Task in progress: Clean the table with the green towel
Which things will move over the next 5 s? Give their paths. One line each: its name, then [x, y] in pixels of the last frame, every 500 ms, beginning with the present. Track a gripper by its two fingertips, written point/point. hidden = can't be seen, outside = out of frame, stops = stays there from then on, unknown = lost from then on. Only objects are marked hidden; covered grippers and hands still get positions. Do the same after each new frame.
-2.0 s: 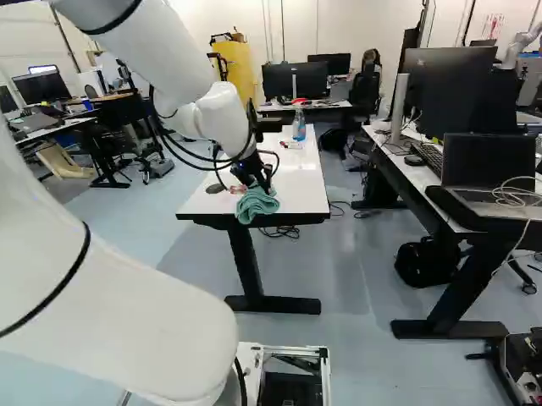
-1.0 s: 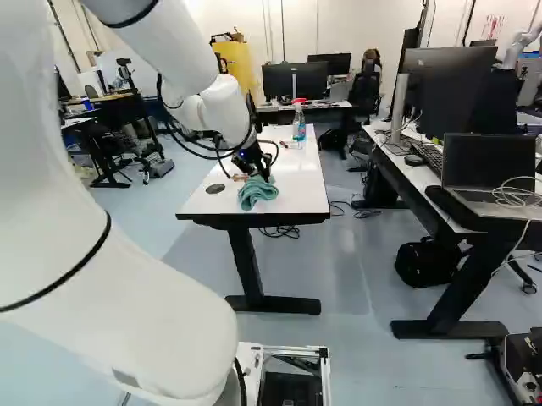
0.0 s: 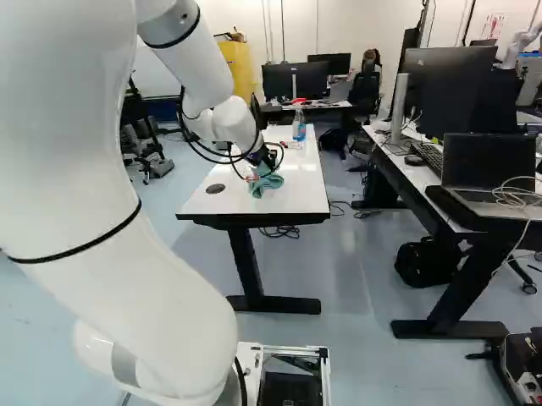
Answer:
green towel: [266, 180] [267, 186] [267, 193] [267, 195] [267, 195] [266, 198] [266, 199] [265, 199] [264, 200] [260, 200] [256, 200]
robot's right gripper: [270, 171]/[275, 171] [271, 176]/[276, 176] [271, 184]/[276, 184] [272, 185]/[276, 185] [271, 187]/[276, 187] [271, 190]/[276, 190] [271, 192]/[275, 192] [270, 193]/[275, 194] [270, 194]/[275, 195] [271, 189]/[276, 189] [261, 190]/[266, 190]

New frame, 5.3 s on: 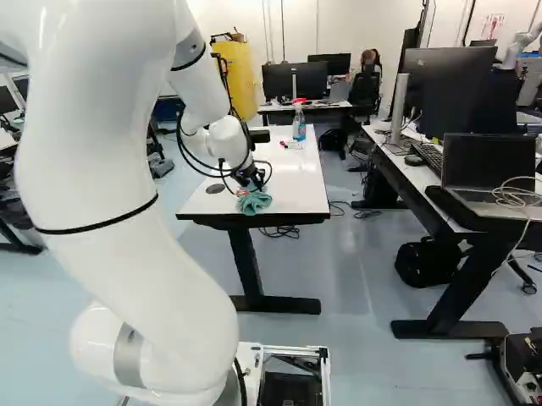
green towel: [254, 200] [258, 203] [270, 199] [265, 196] [258, 198] [257, 201] [262, 204] [270, 201] [269, 198] [261, 198] [252, 197]
robot's right gripper: [258, 193]/[263, 193] [267, 197]/[272, 197] [278, 193]/[282, 193] [272, 189]/[276, 189] [260, 191]/[265, 191] [257, 197]/[261, 197] [267, 199]/[272, 199] [279, 195]/[284, 196] [276, 190]/[281, 190] [264, 191]/[269, 191] [255, 191]/[259, 191]

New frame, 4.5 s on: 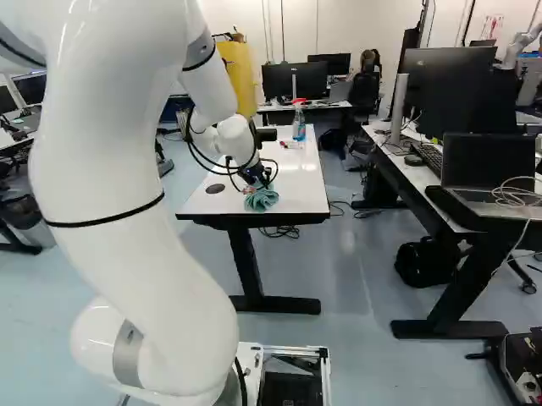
green towel: [261, 198] [252, 197] [253, 198] [251, 201] [243, 205] [236, 204] [229, 196] [223, 189] [214, 182] [213, 175] [216, 179]
robot's right gripper: [264, 191]/[269, 191] [255, 191]/[259, 191] [259, 189]/[264, 189] [259, 194]/[264, 195] [252, 200]/[257, 201] [249, 202]/[254, 203] [239, 194]/[245, 195] [230, 182]/[235, 182] [219, 173]/[224, 173] [217, 165]/[222, 165] [218, 164]/[223, 164]

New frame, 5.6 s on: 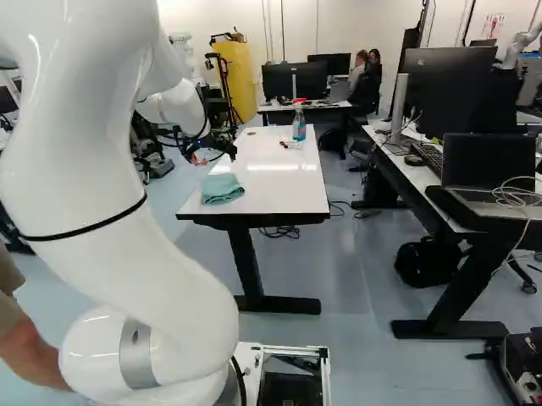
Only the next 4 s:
robot's right gripper: [206, 163]/[234, 162] [203, 162]/[236, 162] [205, 163]/[238, 163] [210, 166]/[243, 165] [217, 171]/[251, 170] [225, 178]/[259, 178] [229, 185]/[265, 185] [231, 191]/[268, 191] [231, 194]/[269, 194]

